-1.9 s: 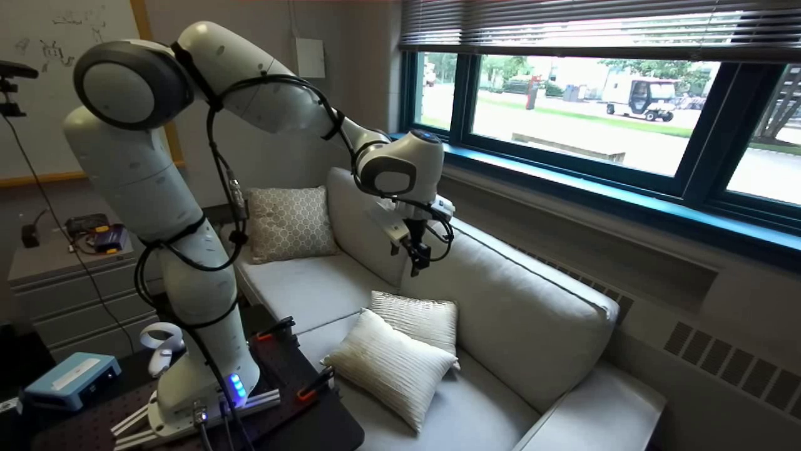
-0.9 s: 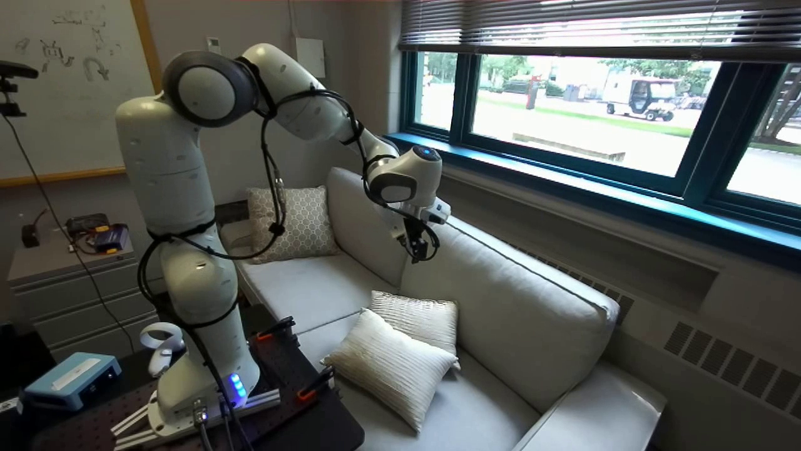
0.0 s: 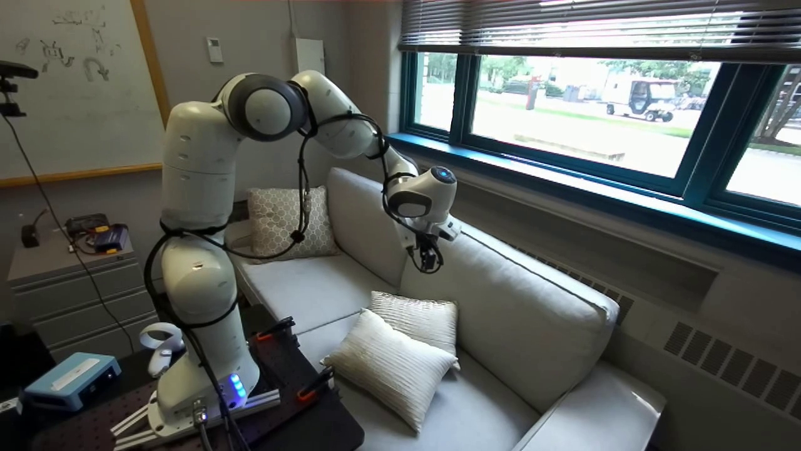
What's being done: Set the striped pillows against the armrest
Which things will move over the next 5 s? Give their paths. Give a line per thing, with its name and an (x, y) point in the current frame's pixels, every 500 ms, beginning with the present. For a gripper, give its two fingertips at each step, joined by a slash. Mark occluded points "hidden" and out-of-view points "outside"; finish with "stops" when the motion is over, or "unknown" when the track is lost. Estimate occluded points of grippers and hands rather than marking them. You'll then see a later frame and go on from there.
striped cream pillow: (390, 366) (390, 366) (390, 366) (390, 366) (390, 366) (391, 366) (391, 365) (392, 365) (403, 355) (418, 351) (437, 363)
gripper: (423, 270)/(415, 250) (414, 294)/(407, 275) (405, 316)/(398, 299) (405, 317)/(398, 300) (400, 328)/(395, 310) (400, 350)/(401, 333) (401, 358)/(405, 347) (405, 350)/(407, 346) (415, 327)/(415, 327) (423, 327)/(424, 327) (439, 323)/(440, 322)

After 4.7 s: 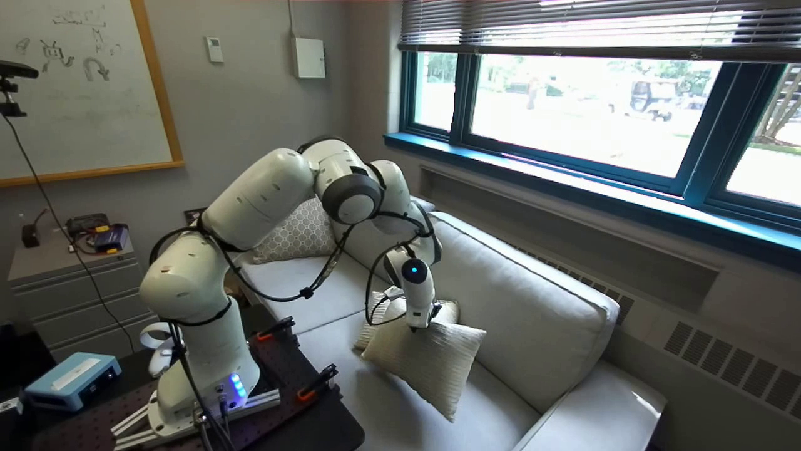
striped cream pillow: (425, 353) (448, 371) (433, 393) (439, 389) (461, 375) (488, 365) (493, 377) (482, 393) (462, 413) (458, 418) (466, 409)
gripper: (426, 325)/(427, 324) (446, 334)/(447, 333) (431, 368)/(433, 368) (438, 365)/(440, 365) (456, 346)/(458, 346) (489, 324)/(491, 324) (495, 345)/(497, 345) (486, 353)/(488, 354) (474, 387)/(476, 387) (467, 400)/(469, 401) (474, 388)/(476, 389)

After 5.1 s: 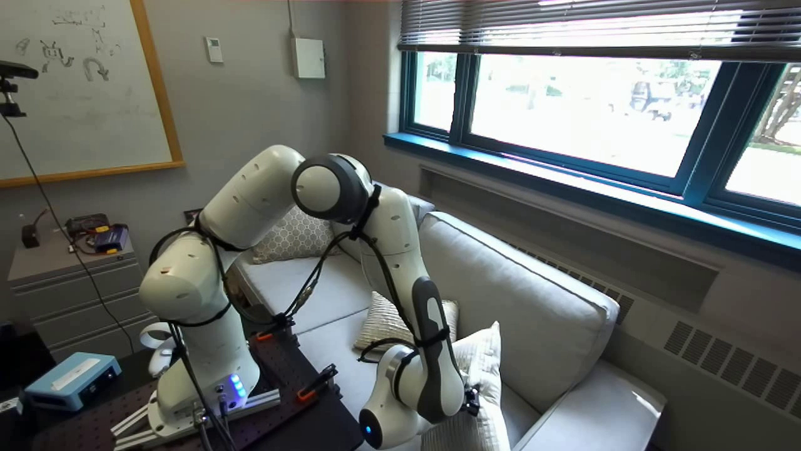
striped cream pillow: (467, 407) (477, 398) (486, 392) (485, 403) (485, 414) (484, 421) stops
gripper: (474, 388)/(476, 389) (475, 388)/(476, 389) (482, 355)/(488, 357) (438, 305)/(458, 301) (425, 296)/(448, 288) (437, 309)/(460, 300) (474, 341)/(497, 327) (492, 354)/(517, 338) (482, 349)/(504, 332) (485, 356)/(507, 339) (474, 373)/(500, 363)

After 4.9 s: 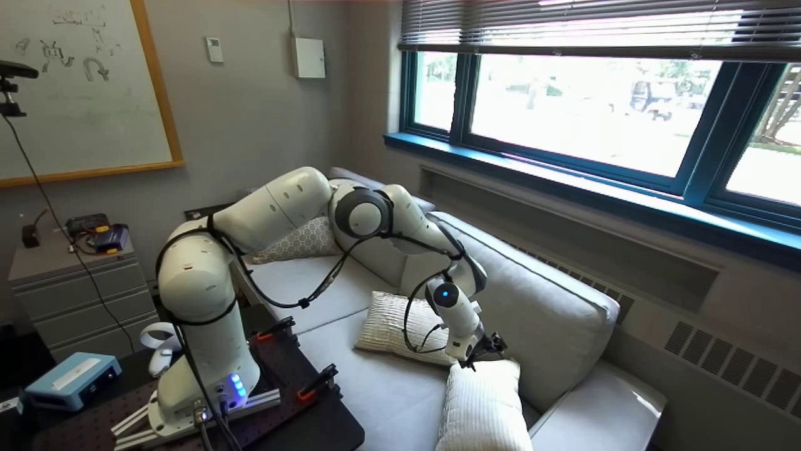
striped cream pillow: (484, 421) (484, 421) (484, 421) (484, 421) (484, 421) (484, 421) (485, 422) (487, 423) (491, 423) (498, 421) (512, 420)
gripper: (475, 369)/(500, 358) (477, 405)/(506, 404) (514, 387)/(546, 391) (508, 385)/(538, 386) (489, 393)/(516, 391) (485, 409)/(512, 407) (493, 415)/(509, 415) (505, 413)/(508, 414) (516, 415)/(518, 416) (528, 419)/(529, 420) (529, 404)/(530, 405)

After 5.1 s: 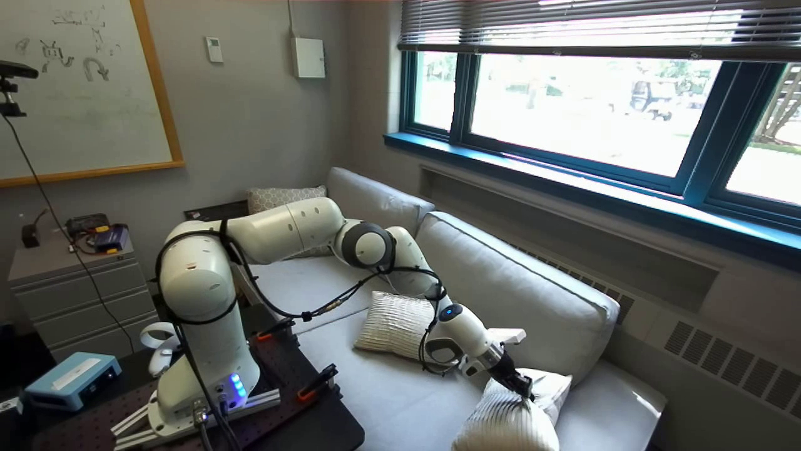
striped cream pillow: (514, 420) (525, 421) (535, 422) (539, 417) (531, 410) (524, 416) (519, 426) (518, 420) (517, 414) stops
gripper: (531, 400)/(533, 400) (547, 401)/(548, 402) (538, 411)/(539, 411) (535, 396)/(536, 396) (529, 383)/(530, 383) (516, 401)/(517, 402) (508, 421)/(510, 421) (512, 404)/(513, 404) (510, 391)/(511, 392) stops

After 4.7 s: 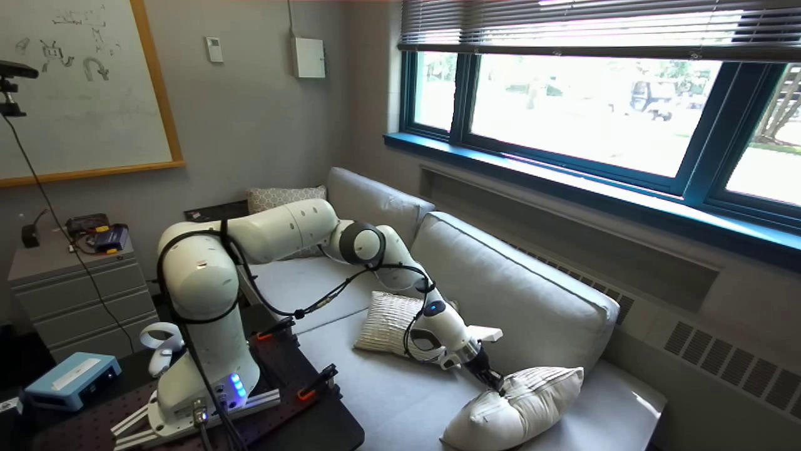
gripper: (502, 393)/(503, 393) (518, 386)/(519, 386) (525, 385)/(526, 385) (514, 404)/(515, 404) (516, 417)/(518, 418) (512, 413)/(513, 413) (530, 400)/(531, 400) (531, 398)/(533, 399) (515, 402)/(517, 403) (509, 415)/(511, 416) (498, 417)/(500, 418)

